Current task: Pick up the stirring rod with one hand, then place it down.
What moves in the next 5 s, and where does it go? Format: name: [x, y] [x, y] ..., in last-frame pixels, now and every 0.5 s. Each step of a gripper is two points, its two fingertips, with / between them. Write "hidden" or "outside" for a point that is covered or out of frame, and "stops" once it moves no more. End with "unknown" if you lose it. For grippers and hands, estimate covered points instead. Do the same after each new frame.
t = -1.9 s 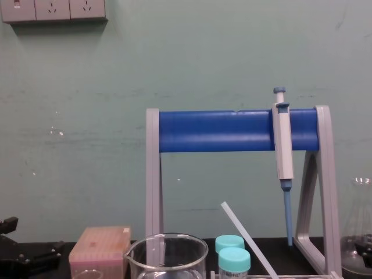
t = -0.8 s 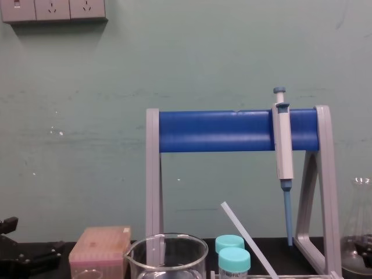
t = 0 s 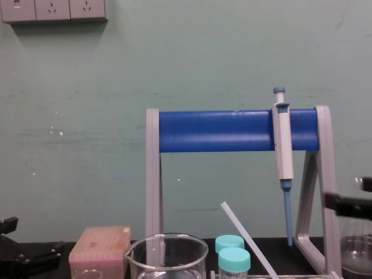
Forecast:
white stirring rod: [272, 273] [272, 273] [272, 273] [272, 273] [272, 273] [272, 273] [272, 273] [275, 266] [282, 236] [292, 183] [303, 96]
right gripper: [328, 201]/[364, 184] [250, 175]/[279, 162] [227, 215]/[254, 194] [220, 227]/[246, 205] [217, 232]/[244, 210] [217, 234]/[240, 214] [223, 229]/[235, 217] [233, 217]/[237, 213] [250, 180]/[254, 177] [270, 119]/[274, 118] [291, 32]/[295, 34]

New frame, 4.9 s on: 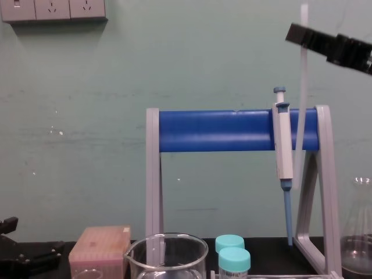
white stirring rod: [303, 97] [304, 93] [305, 94] [305, 97] [305, 99] [305, 101] [305, 103] [305, 105] [304, 109] [302, 114] [300, 133]
right gripper: [291, 33]/[295, 35] [291, 29]/[295, 31] [292, 30]/[296, 32] [292, 33]/[296, 35] [291, 35]/[295, 37] [291, 37]/[295, 38] [291, 38]/[295, 40] [290, 40]/[294, 42] [289, 44]/[293, 46] [288, 49]/[292, 51] [285, 69]/[289, 69]

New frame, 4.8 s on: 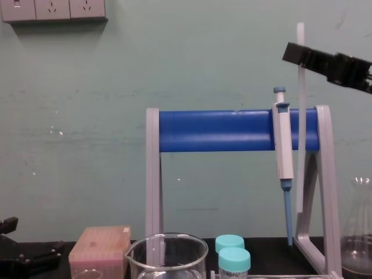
white stirring rod: [302, 117] [298, 157] [295, 196] [291, 235] [291, 258] [290, 262] [284, 264] [276, 271] stops
right gripper: [287, 52]/[291, 53] [281, 93]/[285, 93] [275, 133]/[279, 132] [269, 174]/[273, 171] [266, 199]/[270, 196] [265, 203]/[271, 198] [260, 204]/[275, 197] [256, 205]/[277, 192] [309, 212]/[336, 200] [346, 223]/[371, 214] [350, 228]/[371, 222]

